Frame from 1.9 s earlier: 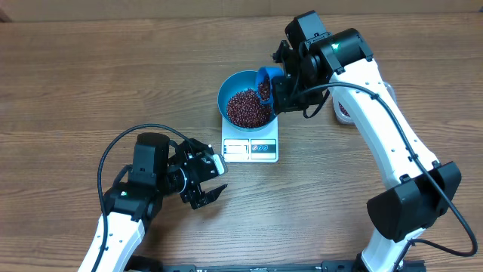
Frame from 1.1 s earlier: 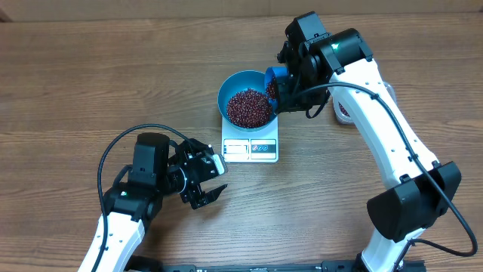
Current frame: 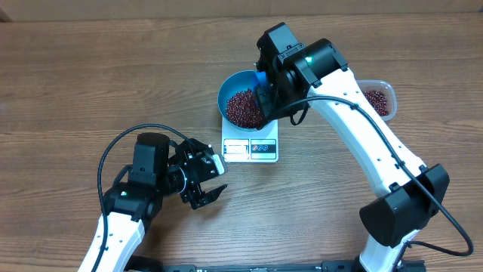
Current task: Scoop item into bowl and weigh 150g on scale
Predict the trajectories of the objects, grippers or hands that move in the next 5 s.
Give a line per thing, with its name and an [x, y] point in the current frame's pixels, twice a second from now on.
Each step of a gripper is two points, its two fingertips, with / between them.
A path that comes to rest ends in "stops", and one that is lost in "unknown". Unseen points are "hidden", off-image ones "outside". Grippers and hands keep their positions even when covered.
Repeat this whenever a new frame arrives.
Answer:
blue plastic scoop: [267, 91] [258, 94] [256, 94] [262, 91] [262, 91] [263, 91] stops
robot's right gripper: [272, 113]/[272, 113] [260, 117]/[260, 117] [265, 114]/[265, 114] [268, 112]/[268, 112] [268, 112]/[268, 112] [270, 111]/[270, 111] stops

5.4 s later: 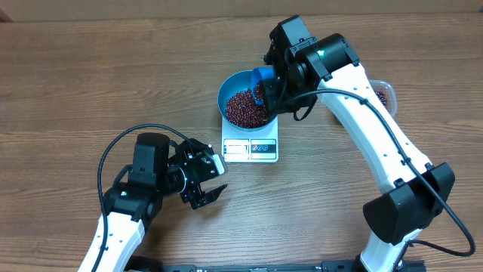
blue plastic scoop: [266, 88] [267, 88] [268, 88] [267, 88] [267, 88] [268, 88] [267, 89] [264, 91] [262, 91] [262, 89] [292, 76]
robot's right gripper: [272, 109]/[272, 109] [274, 108]/[274, 108] [273, 108]/[273, 108] [274, 108]/[274, 108] [273, 108]/[273, 108] [274, 108]/[274, 108] [272, 109]/[272, 109] [274, 109]/[274, 109] [267, 113]/[267, 113] [271, 107]/[271, 107] [300, 92]/[300, 92]

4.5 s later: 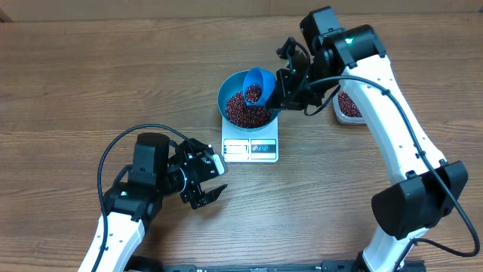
blue plastic scoop: [262, 89] [295, 75] [344, 69] [365, 81] [379, 88] [383, 92] [381, 94] [377, 94] [373, 94] [368, 97] [361, 103]
robot's right gripper: [271, 106]/[271, 106] [303, 92]/[303, 92] [345, 85]/[345, 85] [369, 96]/[369, 96] [380, 103]/[380, 103] [381, 106]/[381, 106] [383, 109]/[383, 109] [382, 108]/[382, 108] [379, 107]/[379, 107] [362, 104]/[362, 104] [353, 108]/[355, 110]

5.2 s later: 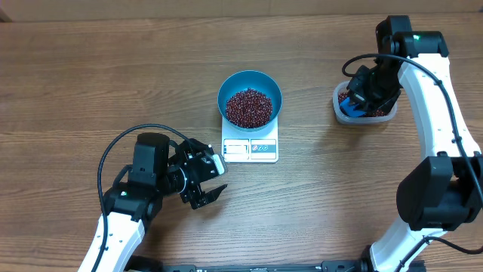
robot's left gripper: [210, 150]/[224, 186] [209, 150]/[224, 186] [209, 150]/[224, 186] [209, 150]/[224, 186] [210, 150]/[224, 186] [210, 150]/[224, 186] [210, 150]/[224, 186] [209, 150]/[224, 186] [209, 150]/[224, 186] [201, 147]/[217, 182] [195, 137]/[218, 168]
robot's right gripper: [351, 105]/[356, 108] [352, 107]/[366, 115] [358, 112]/[378, 120] [357, 106]/[384, 116] [367, 86]/[408, 101] stops

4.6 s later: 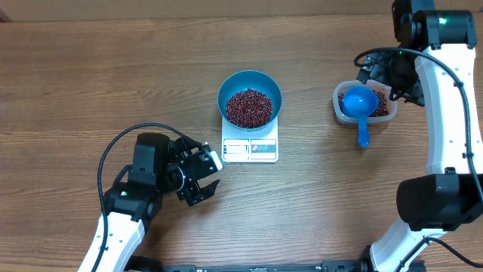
robot's left gripper: [200, 147]/[216, 182] [193, 134]/[218, 164] [189, 128]/[217, 155] [188, 129]/[217, 155] [188, 136]/[216, 162] [200, 139]/[226, 169] [199, 141]/[228, 168] [198, 139]/[227, 167] [199, 137]/[228, 165] [199, 136]/[228, 164] [185, 122]/[220, 148]

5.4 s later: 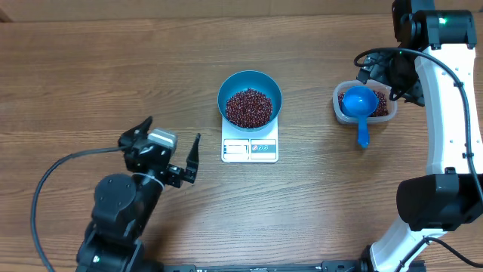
robot's left gripper: [153, 119]/[198, 135] [137, 140]/[184, 151] [136, 148]/[180, 154] [106, 152]/[150, 147] [109, 165]/[149, 156] [111, 165]/[150, 156] [112, 165]/[151, 156] [116, 164]/[155, 156] stops

